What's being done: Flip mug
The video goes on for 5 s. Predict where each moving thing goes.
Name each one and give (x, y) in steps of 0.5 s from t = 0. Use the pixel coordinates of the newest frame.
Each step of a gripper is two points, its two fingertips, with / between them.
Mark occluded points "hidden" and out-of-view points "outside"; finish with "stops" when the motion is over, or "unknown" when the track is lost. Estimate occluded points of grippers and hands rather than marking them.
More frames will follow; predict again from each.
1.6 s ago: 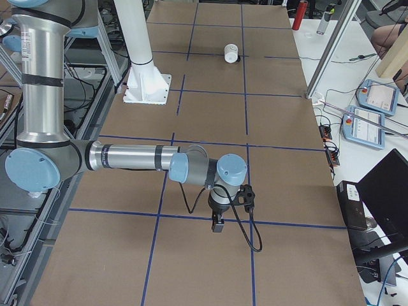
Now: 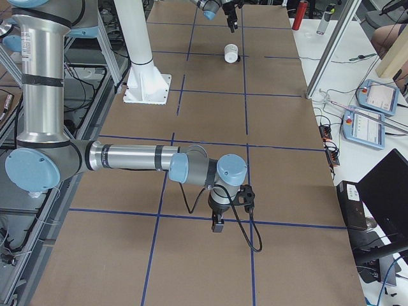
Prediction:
white mug with black handle: (231, 54) (231, 54) (231, 54) (231, 54) (231, 54) (231, 54) (232, 53) (232, 52) (232, 51) (234, 52) (240, 60)
robot's left gripper: (231, 36)/(234, 32) (230, 35)/(234, 27) (223, 44)/(226, 36) (223, 46)/(224, 39) (228, 48)/(229, 41) (232, 50)/(233, 44) (233, 51)/(233, 47) (232, 51)/(233, 50) (232, 51)/(232, 50) (234, 48)/(234, 48) (242, 57)/(242, 57)

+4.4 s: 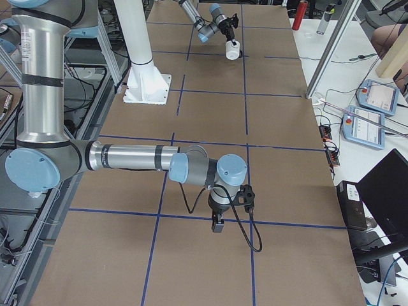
white mug with black handle: (233, 50) (239, 58) (241, 67) (239, 78) (236, 81) (233, 83) (230, 84) stops
robot's left gripper: (233, 49)/(233, 48) (240, 54)/(240, 53) (243, 70)/(243, 70) (240, 81)/(240, 81) (235, 86)/(235, 87) (231, 89)/(231, 90) (229, 90)/(229, 91) (228, 86)/(228, 94) (236, 75)/(237, 85) (243, 51)/(242, 61) (244, 26)/(241, 34)

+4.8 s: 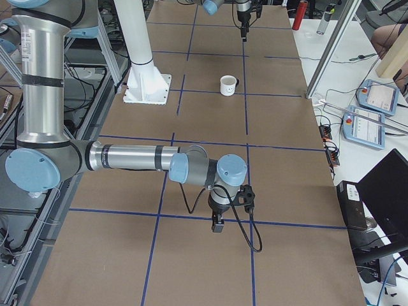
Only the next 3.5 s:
robot's left gripper: (245, 34)/(242, 42) (241, 15)/(237, 22) (233, 1)/(229, 6) outside outside outside outside outside

